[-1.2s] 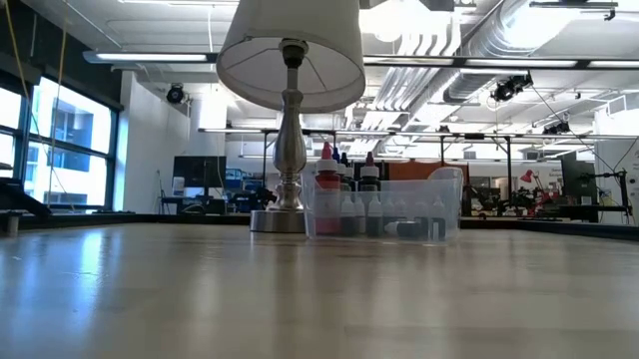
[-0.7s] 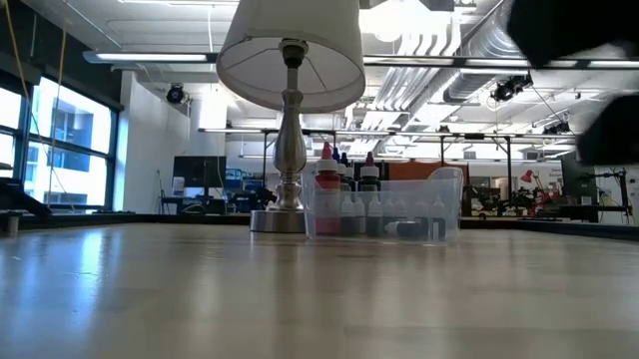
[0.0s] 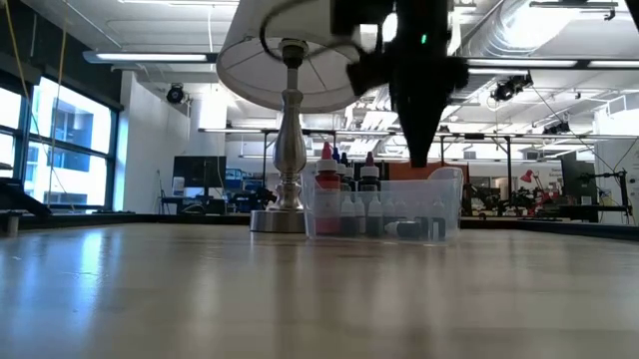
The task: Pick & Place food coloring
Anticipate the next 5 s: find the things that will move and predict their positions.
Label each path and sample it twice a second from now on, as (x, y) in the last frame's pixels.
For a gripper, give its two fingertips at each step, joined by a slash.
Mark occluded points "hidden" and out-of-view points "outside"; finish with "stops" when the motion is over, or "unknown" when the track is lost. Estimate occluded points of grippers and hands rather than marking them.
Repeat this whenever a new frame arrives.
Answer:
robot's left gripper: outside outside outside (143, 4)/outside (150, 39)/(144, 35) (140, 72)/(132, 67) (132, 101)/(123, 98) stops
robot's right gripper: (423, 161)/(421, 160) (434, 226)/(431, 223) (440, 160)/(438, 162) (425, 22)/(422, 26) (491, 56)/(481, 61) (511, 96)/(501, 100) (510, 86)/(500, 90) stops

